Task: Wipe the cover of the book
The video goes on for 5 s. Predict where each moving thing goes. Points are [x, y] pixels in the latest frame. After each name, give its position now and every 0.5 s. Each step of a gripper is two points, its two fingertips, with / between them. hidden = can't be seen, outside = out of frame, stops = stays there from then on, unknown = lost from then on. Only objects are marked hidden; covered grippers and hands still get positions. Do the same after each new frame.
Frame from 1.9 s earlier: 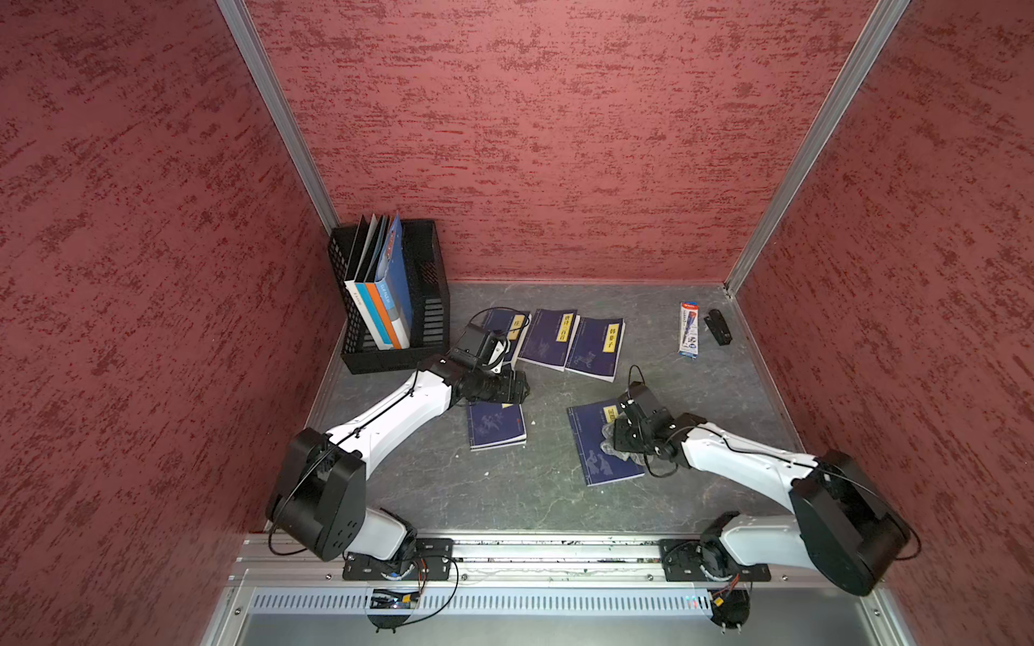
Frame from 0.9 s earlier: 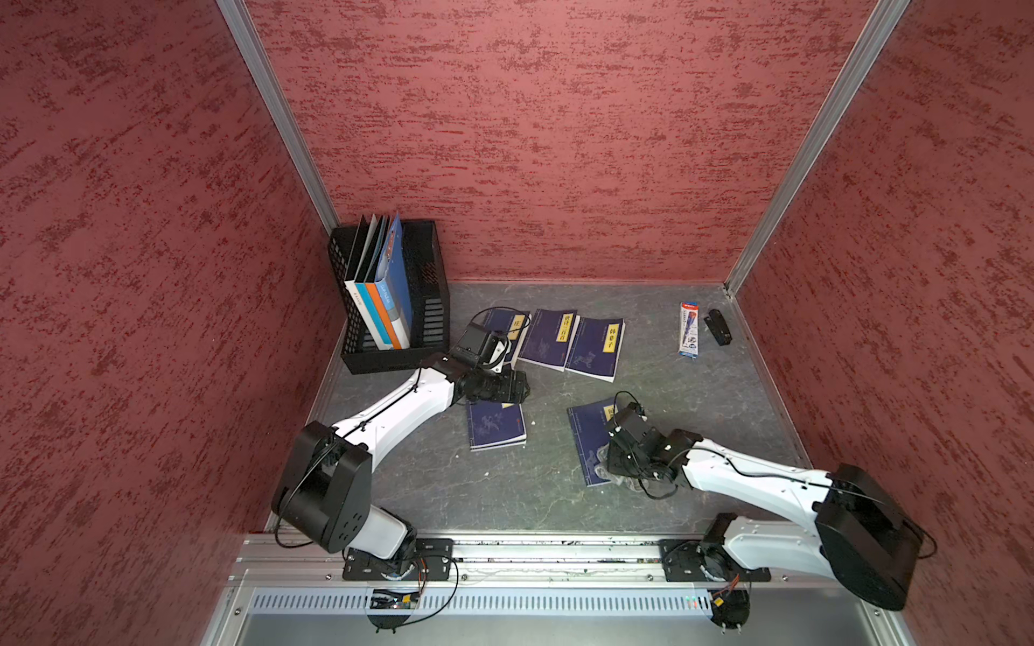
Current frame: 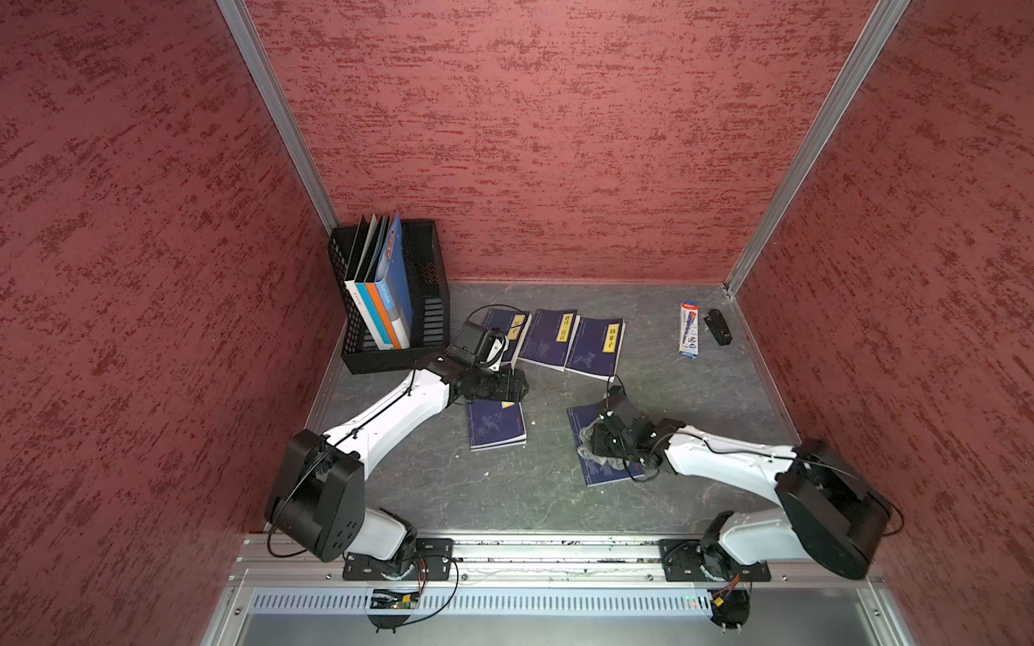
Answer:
grey cloth: [598, 446] [588, 443] [588, 435] [593, 464] [593, 473] [584, 462] [583, 422] [603, 445] [605, 472] [587, 465] [594, 463]
robot's right gripper: [592, 440]/[601, 441] [585, 448]/[594, 449] [576, 420]/[585, 421] [588, 465]/[597, 466] [589, 470]/[597, 471] [582, 463]/[591, 464] [581, 410]/[590, 412] [598, 446]/[606, 447] [600, 471]/[609, 472] [580, 452]/[589, 454] [580, 414]/[588, 416]

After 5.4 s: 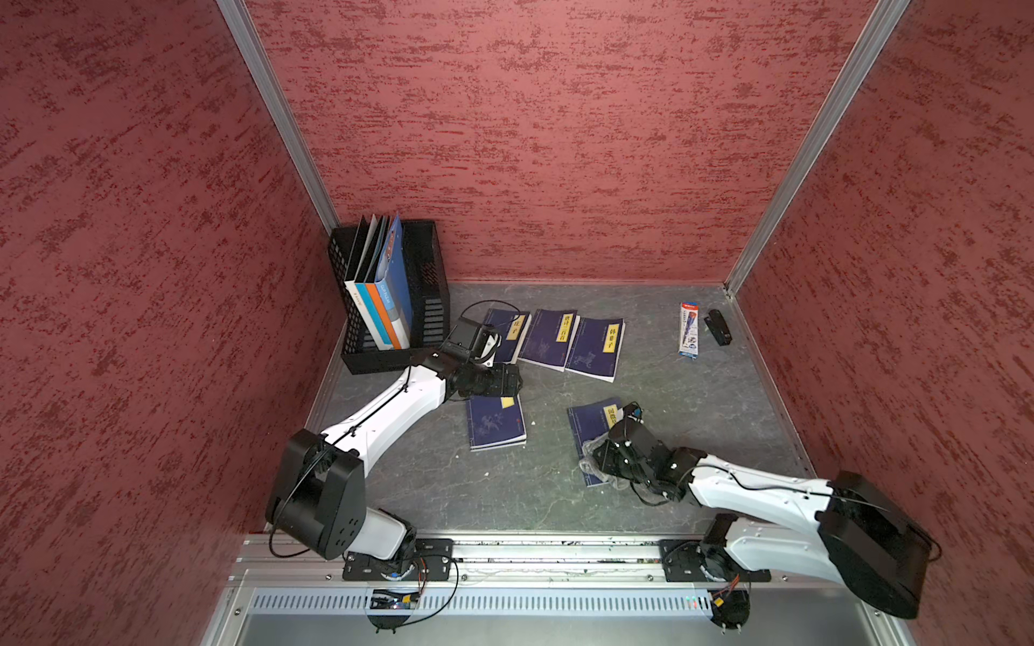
grey cloth: [599, 462] [606, 472] [615, 460] [625, 448] [624, 441] [638, 417] [656, 401] [664, 400] stops
robot's left gripper: [487, 384]/[521, 384] [486, 384]/[520, 384] [491, 386]/[525, 387] [496, 383]/[531, 385] [498, 383]/[532, 385] [512, 393]/[546, 397] [525, 396]/[559, 402] [544, 413]/[578, 421] [561, 428]/[594, 434] [568, 433]/[593, 435] [566, 436]/[585, 437]
robot's right gripper: [596, 456]/[604, 458] [602, 463]/[612, 467] [612, 422]/[621, 426] [621, 435]/[630, 439] [619, 443]/[629, 447] [632, 413]/[642, 417] [660, 384]/[674, 390] [652, 373]/[679, 383] [623, 408]/[650, 414] [614, 448]/[633, 453] [608, 445]/[621, 448]

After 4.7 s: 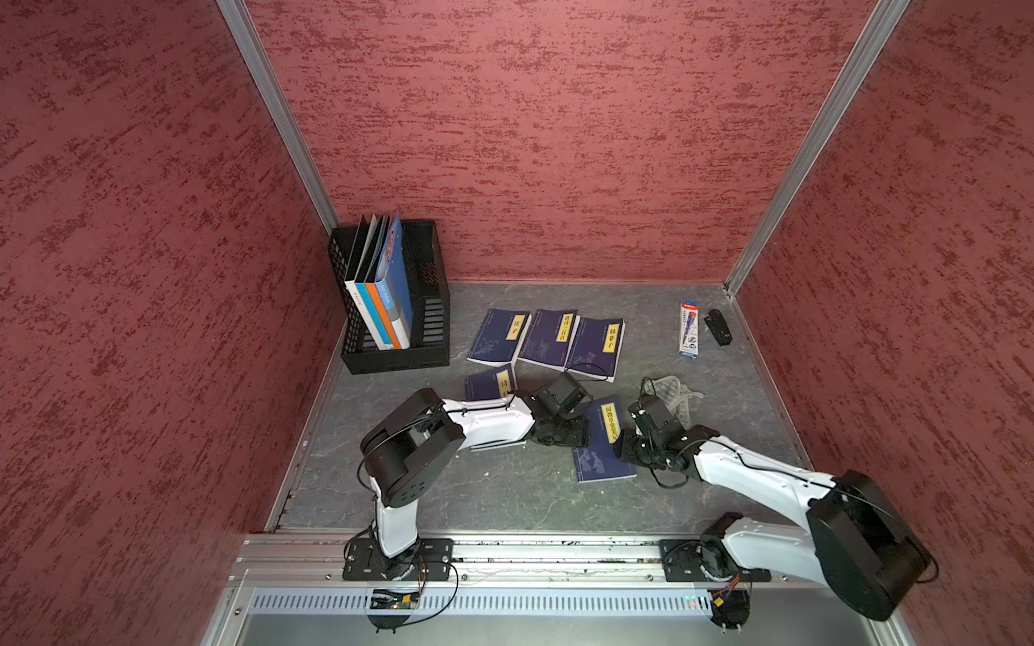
dark blue book with yellow label: [601, 439] [586, 427] [579, 421] [578, 417] [577, 413] [558, 405] [498, 380] [494, 405] stops
robot's left gripper: [567, 437]/[590, 439] [560, 427]/[577, 427] [552, 421]/[564, 421] [554, 415]/[563, 414] [560, 414]/[566, 413] [548, 408]/[551, 408] [482, 389]/[484, 388] [475, 415]/[476, 414] stops
robot's right gripper: [613, 448]/[629, 452] [600, 441]/[612, 443] [591, 433]/[603, 435] [589, 429]/[600, 431] [586, 427]/[597, 429] [575, 412]/[597, 415] [570, 406]/[592, 407] [566, 403]/[589, 404] stops

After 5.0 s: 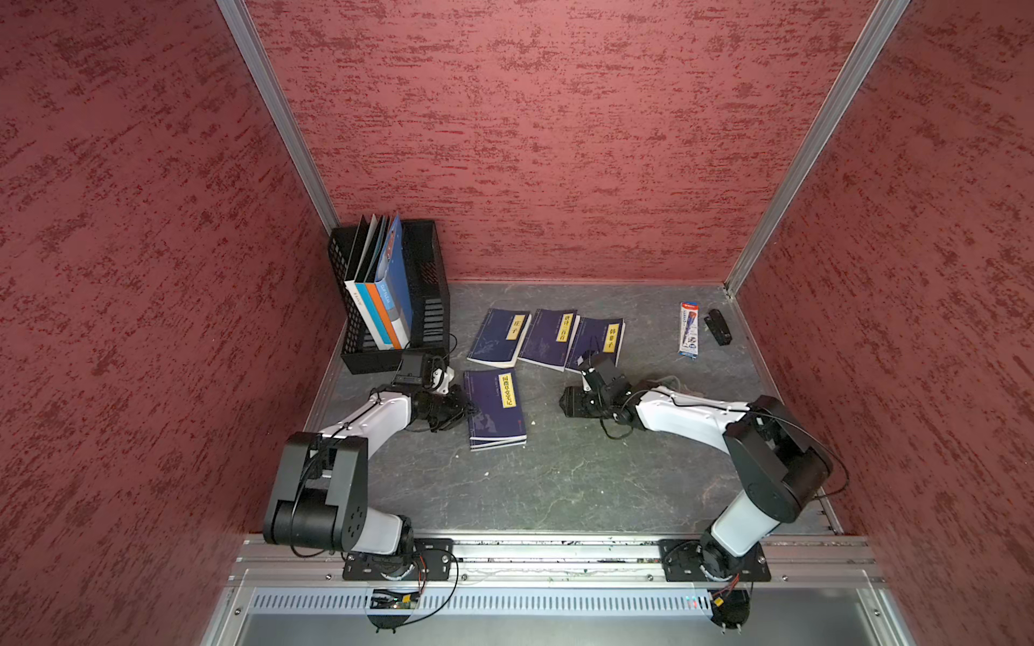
robot's left gripper: [474, 415]/[479, 411] [469, 418]/[479, 411] [467, 417]/[480, 410] [463, 417]/[482, 408] [480, 383]/[507, 377] [519, 365]/[544, 362] [556, 362]/[580, 361] [570, 359]/[593, 358] stops
robot's right gripper: [560, 403]/[583, 403] [560, 402]/[582, 403] [560, 402]/[582, 403] [560, 402]/[582, 402] [598, 357]/[619, 360] [621, 359]/[636, 363] [619, 354]/[632, 357] [617, 334]/[630, 338] [611, 347]/[620, 349] stops

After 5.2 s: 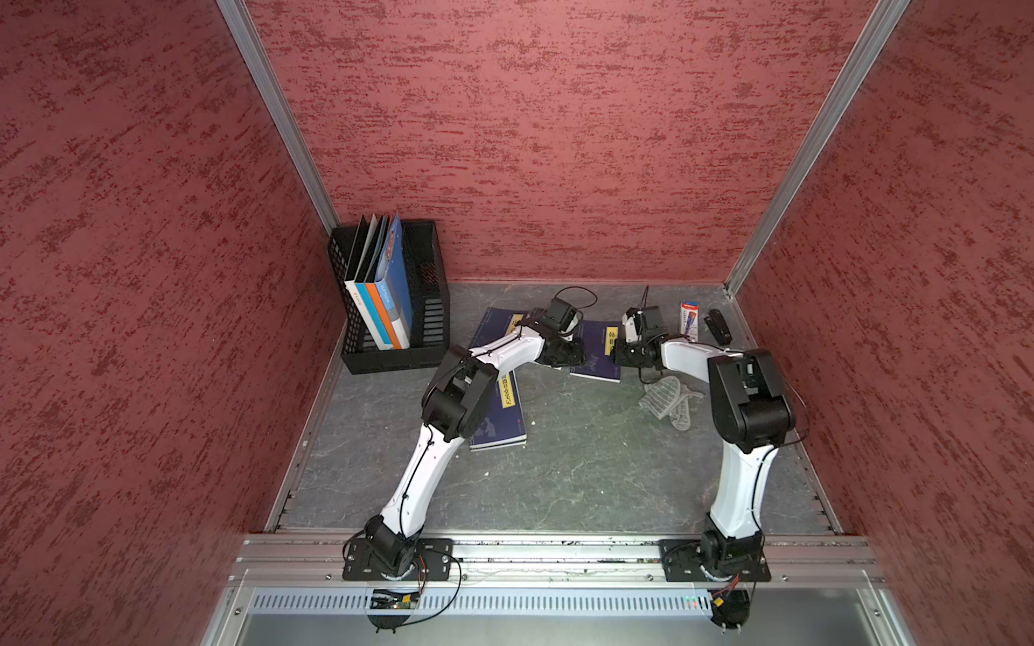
dark blue book with yellow label: [596, 350] [598, 376] [600, 401] [603, 426] stops
grey cloth: [670, 399] [670, 399] [670, 399] [670, 399] [670, 399] [670, 399] [669, 399] [664, 392] [642, 380] [613, 387] [606, 405]
robot's left gripper: [573, 361]/[588, 360] [577, 381]/[584, 381] [573, 427]/[580, 428] [574, 447]/[582, 448] [560, 434]/[585, 437] [528, 412]/[559, 412] [501, 399]/[533, 397] [497, 400]/[529, 398] [486, 395]/[518, 391] stops
robot's right gripper: [612, 355]/[621, 356] [617, 381]/[626, 382] [613, 419]/[623, 420] [614, 430]/[625, 431] [617, 383]/[644, 387] [653, 377]/[686, 386] [655, 395]/[688, 405] [662, 395]/[670, 397] [642, 367]/[649, 368] [609, 399]/[616, 400] [603, 406]/[609, 407]

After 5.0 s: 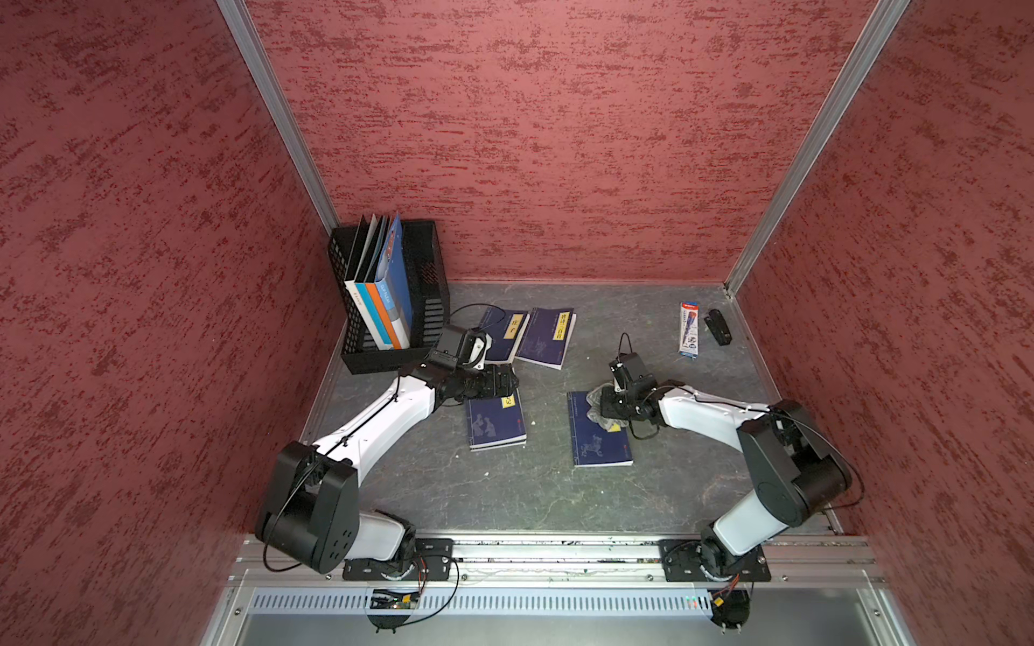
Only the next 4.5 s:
grey cloth: [606, 405] [606, 432] [603, 440] [596, 424] [602, 402] [604, 417] [591, 420] [580, 418] [578, 440] [583, 449]
robot's left gripper: [485, 387]/[517, 383] [483, 383]/[515, 378] [480, 381]/[512, 376] [479, 382]/[511, 376] [475, 377]/[506, 370] stops
robot's right gripper: [603, 406]/[609, 407] [602, 429]/[609, 429] [615, 456]/[622, 457] [592, 423]/[599, 424] [604, 392]/[611, 393] [604, 419]/[612, 420] [588, 420]/[596, 421] [581, 417]/[589, 417] [579, 442]/[586, 443] [582, 449]/[589, 450]

